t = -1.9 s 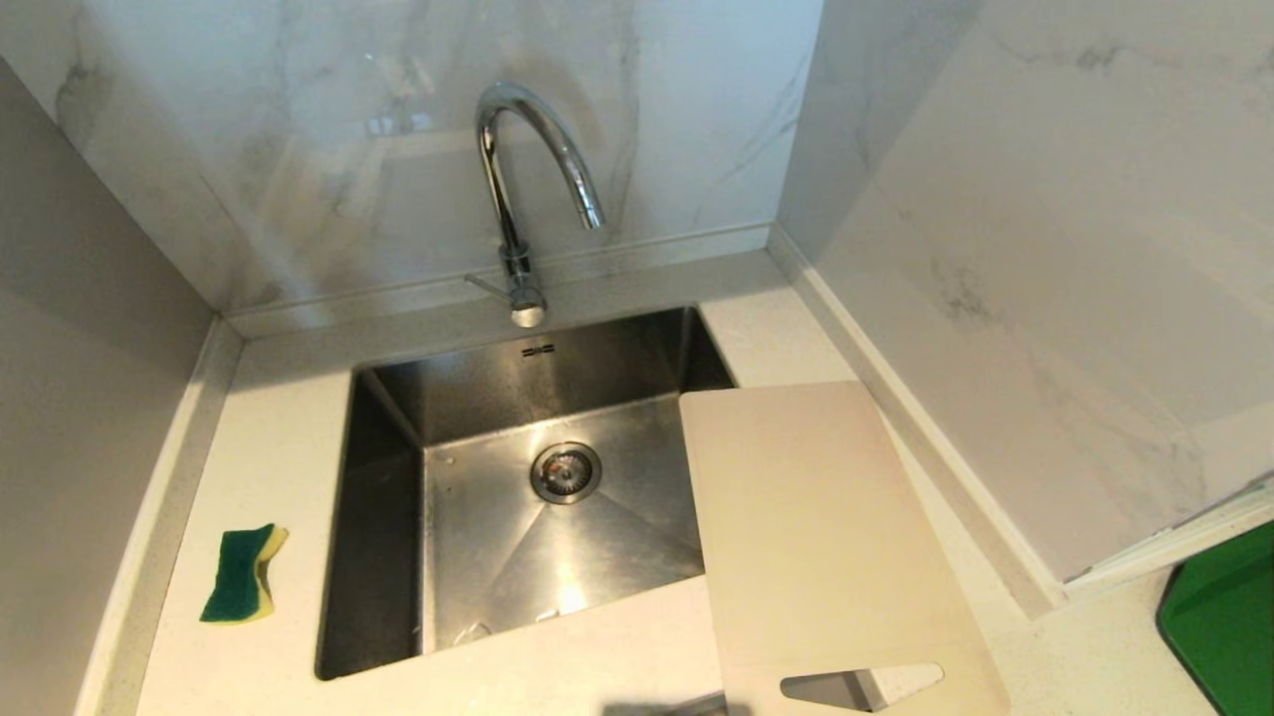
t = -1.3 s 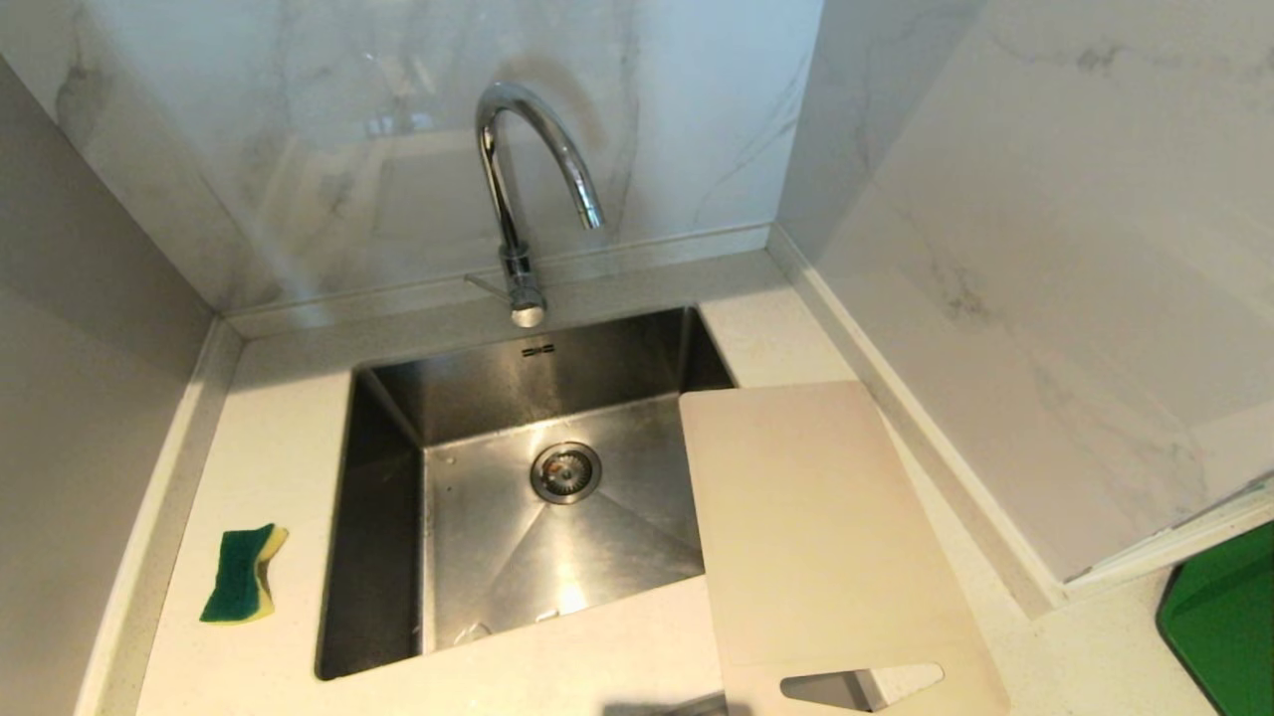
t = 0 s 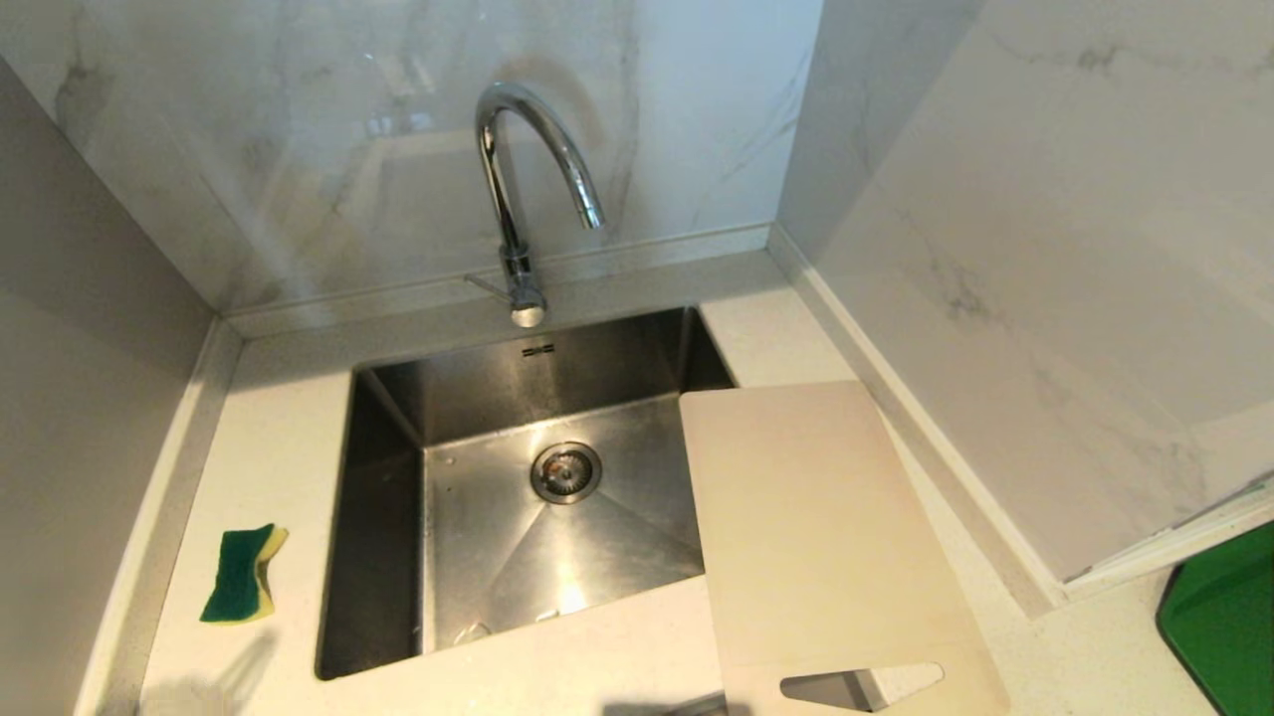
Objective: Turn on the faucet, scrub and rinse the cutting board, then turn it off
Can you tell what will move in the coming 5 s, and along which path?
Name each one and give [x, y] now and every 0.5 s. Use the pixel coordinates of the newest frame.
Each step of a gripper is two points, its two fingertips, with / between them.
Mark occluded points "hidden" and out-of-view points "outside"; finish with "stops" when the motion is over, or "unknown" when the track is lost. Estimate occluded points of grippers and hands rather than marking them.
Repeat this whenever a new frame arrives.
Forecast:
robot's left gripper: outside [4, 303]/[6, 303] [219, 226]/[221, 226] [343, 228]/[345, 228] [400, 233]/[402, 232] [419, 232]/[420, 231] [448, 235]/[449, 235] [438, 261]/[477, 251] [416, 272]/[486, 262] [403, 272]/[486, 259] [403, 278]/[490, 264]

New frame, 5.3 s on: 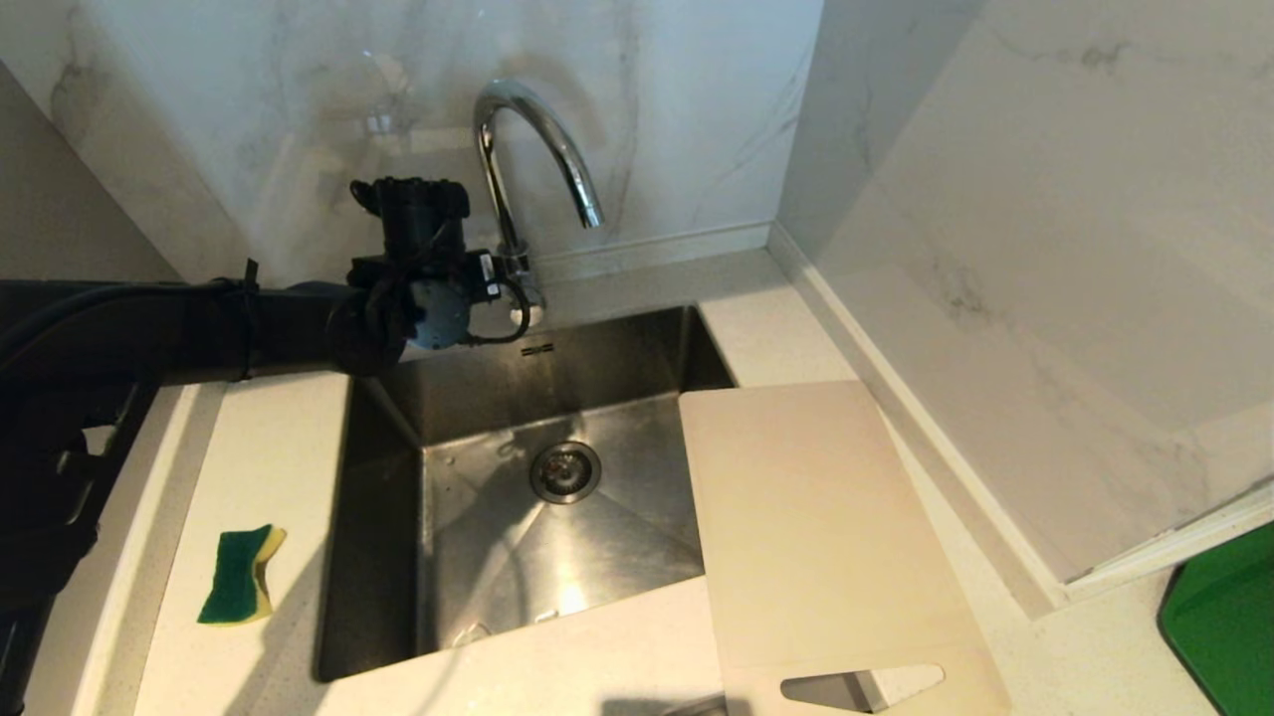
robot's left gripper: [401, 278]/[487, 261] [407, 284]/[492, 262] [414, 303]/[496, 282] [402, 305]/[482, 283] [391, 312]/[471, 291] [401, 327]/[481, 305] [409, 335]/[489, 312] [412, 311]/[495, 287] [385, 235]/[479, 201] [345, 223]/[449, 190] [311, 263]/[385, 244]

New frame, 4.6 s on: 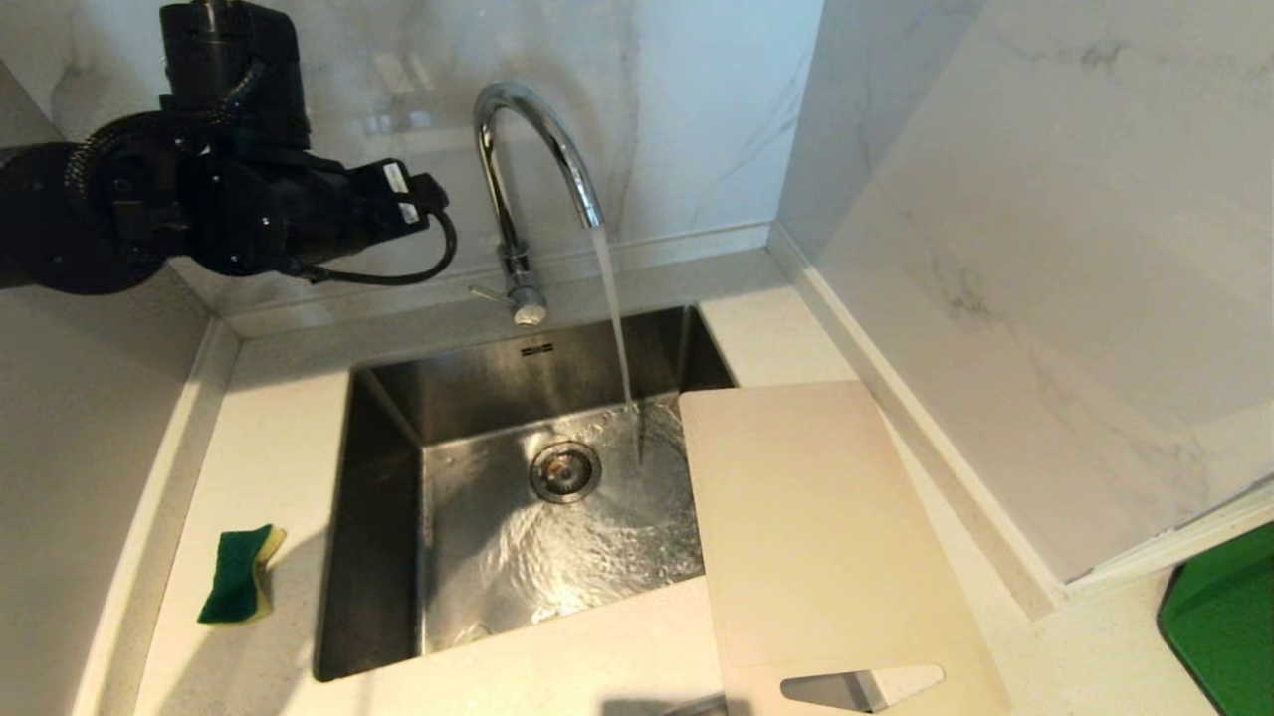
robot's left gripper: [337, 228]/[442, 197] [315, 279]/[376, 264] [284, 399]/[286, 398] [188, 499]/[190, 499] [168, 555]/[170, 555] [192, 568]/[195, 568] [169, 571]/[240, 561] [170, 574]/[264, 556] [183, 559]/[281, 536] [182, 564]/[283, 540] [190, 572]/[289, 546]

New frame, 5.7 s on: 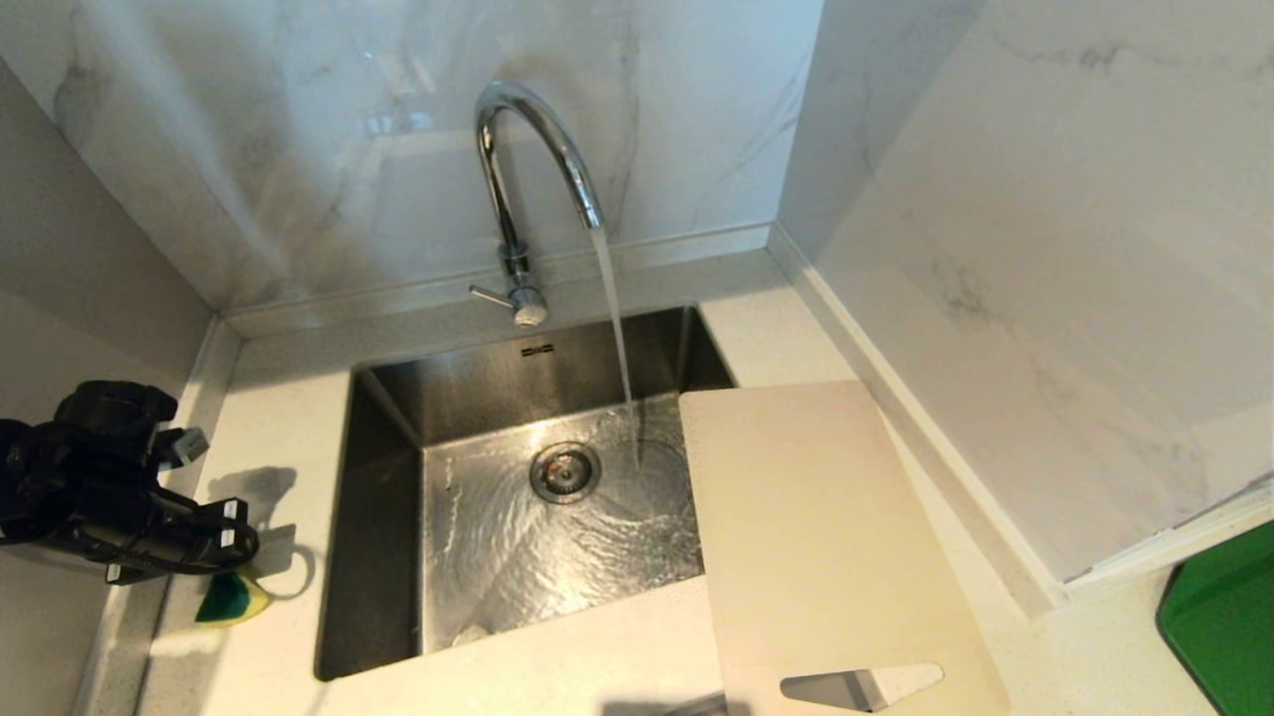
green and yellow sponge: [239, 571] [240, 536] [190, 486] [92, 443] [11, 492] [2, 614] [0, 646] hidden hidden hidden hidden
robot's left gripper: [235, 560]/[238, 559] [244, 522]/[247, 521] [202, 469]/[205, 468] [94, 410]/[98, 410] outside outside outside outside outside outside outside

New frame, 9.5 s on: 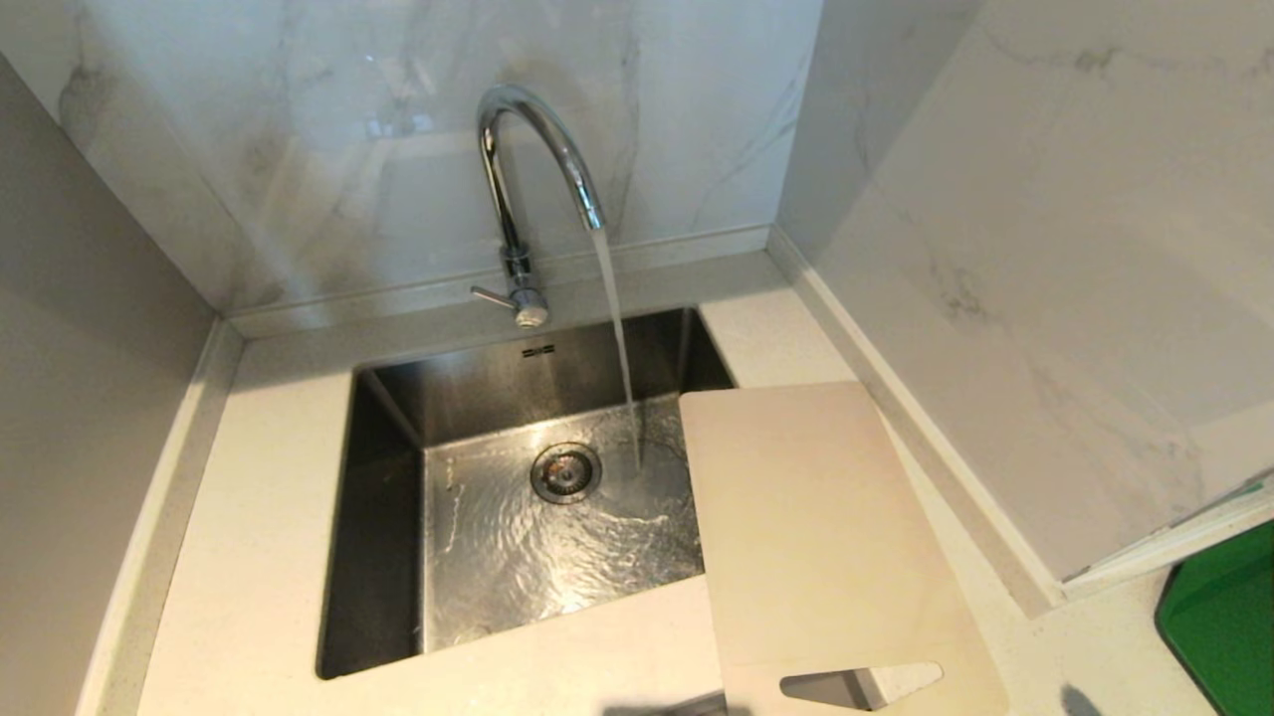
robot's right gripper: outside outside [1156, 604]/[1157, 604] [1059, 672]/[1061, 672] [1023, 704]/[1025, 704] outside outside [1058, 711]/[1059, 709] [1040, 669]/[1040, 667] [976, 637]/[975, 635] [935, 689]/[924, 609]

